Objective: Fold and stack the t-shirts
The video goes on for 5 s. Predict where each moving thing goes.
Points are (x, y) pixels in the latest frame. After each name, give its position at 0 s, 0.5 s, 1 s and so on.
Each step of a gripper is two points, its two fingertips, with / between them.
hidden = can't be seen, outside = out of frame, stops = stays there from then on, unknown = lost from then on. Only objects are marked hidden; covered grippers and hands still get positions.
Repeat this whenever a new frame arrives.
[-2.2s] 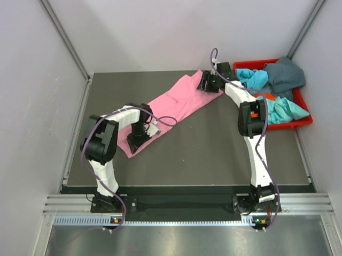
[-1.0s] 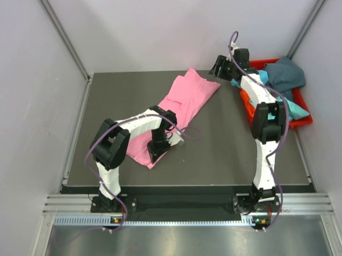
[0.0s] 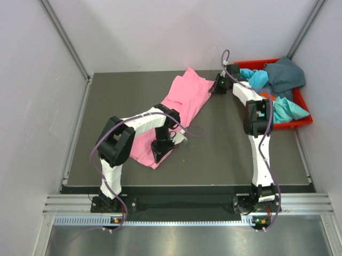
pink t-shirt: (173, 118) (176, 118) (180, 119) stops
robot's left gripper: (157, 163)/(157, 163) (173, 165)/(173, 165) (188, 166)/(188, 166) (193, 165)/(194, 167) (191, 150)/(194, 157) (155, 129)/(162, 131) (155, 149)/(162, 146) (156, 155)/(162, 152) (153, 159)/(159, 156) (155, 160)/(158, 158) (157, 161)/(157, 161)
robot's right gripper: (209, 92)/(210, 92) (206, 84)/(206, 84) (201, 81)/(202, 81) (200, 80)/(202, 80) (207, 73)/(217, 76) (206, 131)/(217, 133) (206, 150)/(215, 157) (196, 156)/(204, 163) (188, 156)/(196, 163) (186, 159)/(192, 164) (189, 164)/(189, 164)

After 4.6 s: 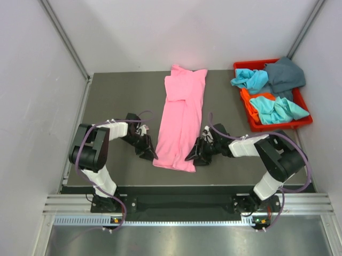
pink t-shirt: (181, 119) (182, 119) (183, 117) (184, 111) (185, 101) (184, 101) (184, 99) stops
robot's left gripper: (155, 160)/(158, 158) (157, 161)/(157, 161) (161, 157)/(161, 157) (165, 144)/(165, 144) (166, 120)/(166, 120) (167, 109)/(167, 109) (167, 102)/(167, 102) (166, 99)/(166, 99) (154, 99)/(163, 97) (153, 124)/(160, 118) (157, 127)/(164, 121)
robot's right gripper: (186, 160)/(191, 164) (190, 164)/(190, 164) (197, 158)/(198, 158) (203, 139)/(203, 139) (204, 123)/(205, 123) (201, 113)/(202, 113) (200, 105)/(200, 105) (198, 102)/(198, 102) (200, 99)/(210, 100) (206, 126)/(215, 129) (202, 122)/(210, 126)

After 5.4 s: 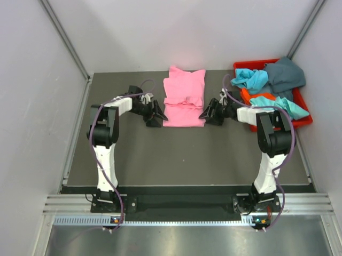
pink t-shirt: (184, 98) (184, 98) (184, 98) (184, 98) (184, 99) (185, 99) (187, 104) (189, 109) (188, 110) (189, 109) (188, 107)
robot's left gripper: (162, 126)/(168, 120) (163, 126)/(168, 120) (165, 126)/(169, 121) (166, 126)/(169, 122) (168, 125)/(168, 125) (168, 121)/(168, 121) (167, 119)/(167, 119) (168, 121)/(168, 121) (169, 117)/(169, 117) (170, 102)/(170, 102) (170, 97)/(170, 97)
robot's right gripper: (200, 118)/(207, 122) (197, 119)/(204, 124) (196, 124)/(203, 128) (196, 121)/(201, 124) (200, 126)/(201, 126) (203, 119)/(203, 119) (210, 121)/(211, 121) (214, 119)/(214, 119) (212, 119)/(212, 119) (208, 96)/(208, 96) (206, 94)/(206, 94)

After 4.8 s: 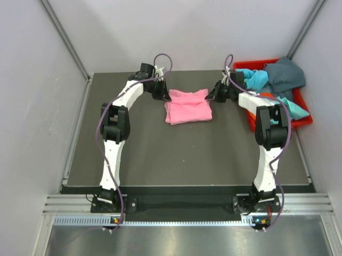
pink t-shirt: (188, 107) (188, 106) (189, 105) (189, 105) (189, 105) (189, 105) (171, 103) (134, 101) (117, 104) (110, 109) (104, 115)
robot's left gripper: (170, 100)/(170, 100) (165, 89)/(172, 89) (154, 96)/(163, 92) (159, 109)/(166, 102) (169, 110)/(176, 103) (177, 110)/(177, 110) (157, 104)/(157, 104) (120, 103)/(120, 103) (103, 107)/(103, 106) (95, 112)/(96, 111) (90, 121)/(91, 121)
robot's right gripper: (206, 98)/(207, 98) (203, 89)/(207, 90) (201, 85)/(210, 88) (197, 106)/(204, 110) (196, 107)/(203, 111) (196, 107)/(203, 111) (209, 83)/(218, 86) (213, 87)/(222, 90) (214, 87)/(223, 90) (214, 90)/(224, 93) (215, 94)/(224, 97)

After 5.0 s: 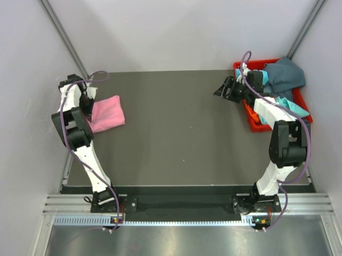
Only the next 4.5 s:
pink t-shirt: (103, 115) (88, 123) stops
robot's left gripper: (89, 121)/(90, 121) (73, 126)/(73, 126) (73, 128)/(73, 128) (77, 126)/(77, 126) (75, 124)/(82, 125) (85, 97)/(95, 100) (96, 113)/(106, 115) (103, 121)/(112, 122) (103, 118)/(113, 119) (100, 78)/(117, 78)
robot's right gripper: (215, 94)/(224, 97) (215, 95)/(224, 98) (215, 96)/(224, 99) (215, 96)/(224, 99) (215, 96)/(224, 100) (215, 98)/(224, 101) (215, 98)/(225, 101) (216, 100)/(226, 103) (217, 99)/(226, 102) (228, 85)/(243, 86)

